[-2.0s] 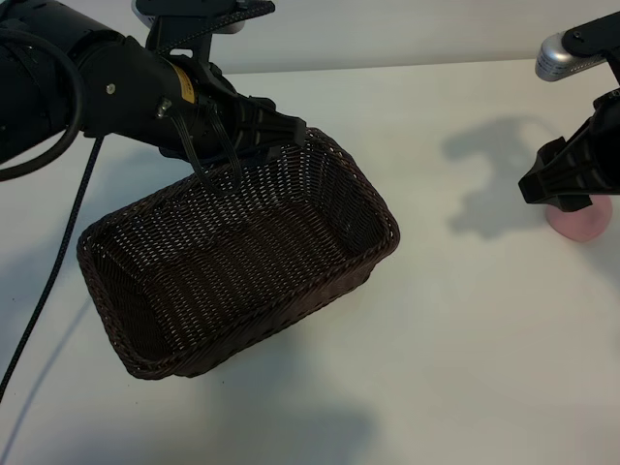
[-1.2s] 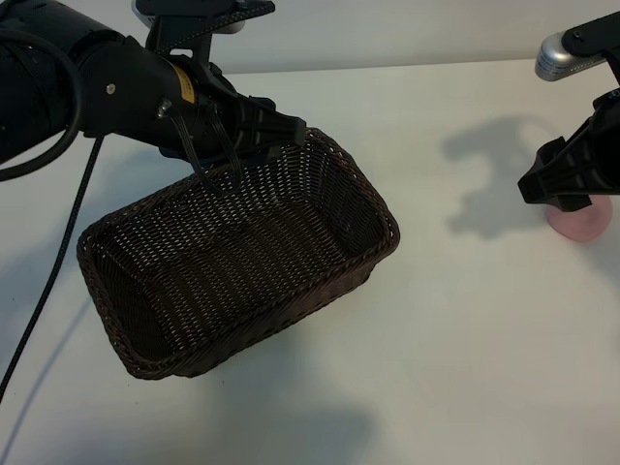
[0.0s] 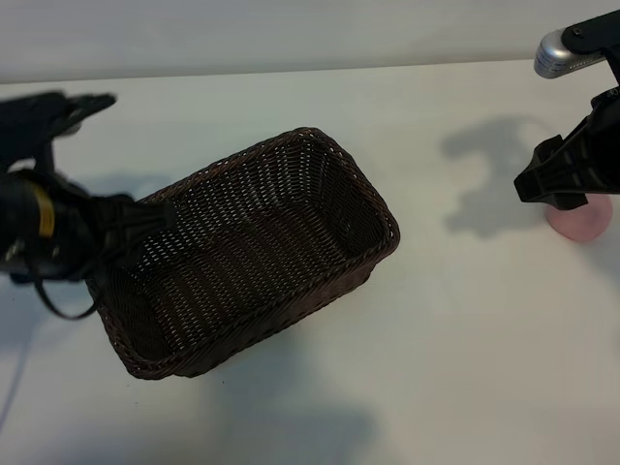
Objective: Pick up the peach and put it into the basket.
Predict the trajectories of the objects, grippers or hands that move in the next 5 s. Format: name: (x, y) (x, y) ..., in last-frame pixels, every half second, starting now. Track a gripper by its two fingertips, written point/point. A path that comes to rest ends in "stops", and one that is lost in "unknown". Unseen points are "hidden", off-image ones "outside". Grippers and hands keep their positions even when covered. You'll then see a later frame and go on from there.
dark brown wicker basket: (238, 254) (238, 254) (238, 254) (238, 254) (238, 254) (251, 250) (262, 242) (275, 225) (289, 208) (318, 204) (350, 215)
robot's left gripper: (85, 250)/(141, 240) (53, 287)/(104, 263) (72, 310)/(122, 286) (116, 317)/(163, 297) (123, 325)/(169, 305) (138, 331)/(171, 314) (145, 313)/(163, 304) (136, 264)/(149, 257) (137, 229)/(149, 222) (199, 217)/(213, 215) (233, 231)/(246, 229)

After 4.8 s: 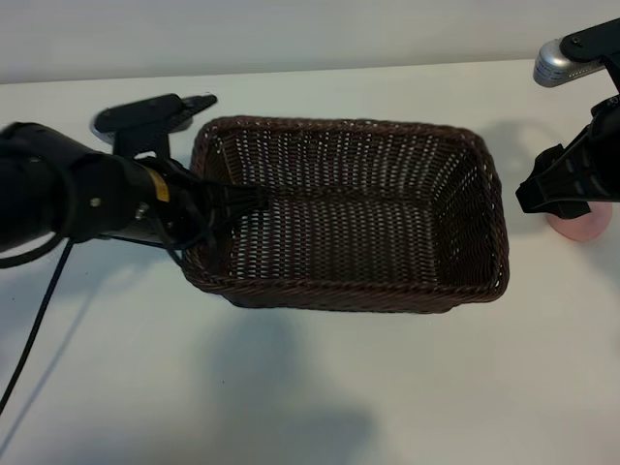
dark brown wicker basket: (347, 214) (354, 217) (361, 219) stops
robot's left gripper: (222, 225)/(235, 223) (240, 236)/(252, 233) (243, 241)/(255, 238) (220, 250)/(270, 241) (193, 222)/(250, 214) (147, 161)/(207, 158) (101, 85)/(165, 96) outside outside outside outside

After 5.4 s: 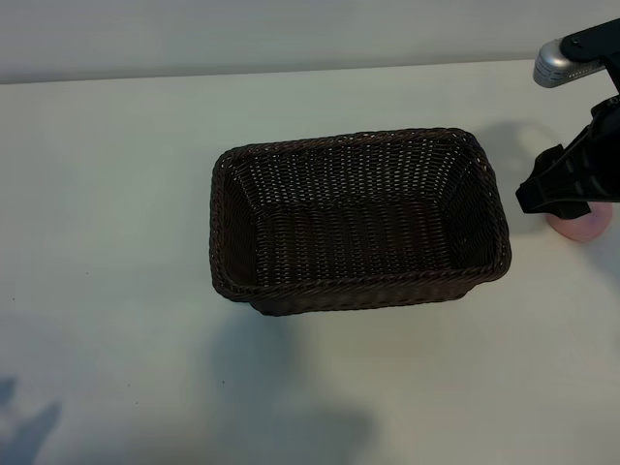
pink peach: (578, 210) (578, 210) (578, 210) (578, 210) (578, 210) (578, 210) (579, 210) (581, 211) (602, 160) (548, 169) (479, 193)
robot's right gripper: (590, 187)/outside (590, 187)/outside (590, 183)/outside (596, 184)/outside (615, 193)/outside outside outside outside outside outside (498, 147)/(501, 146)

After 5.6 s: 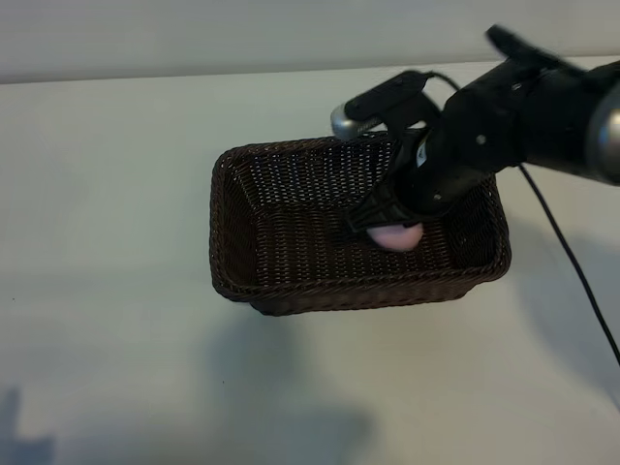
pink peach: (395, 222) (391, 238) (386, 243) stops
robot's right gripper: (452, 185)/(455, 184) (443, 204)/(456, 200) (423, 175)/(477, 160) (555, 38)/(616, 31) outside outside outside outside outside outside outside

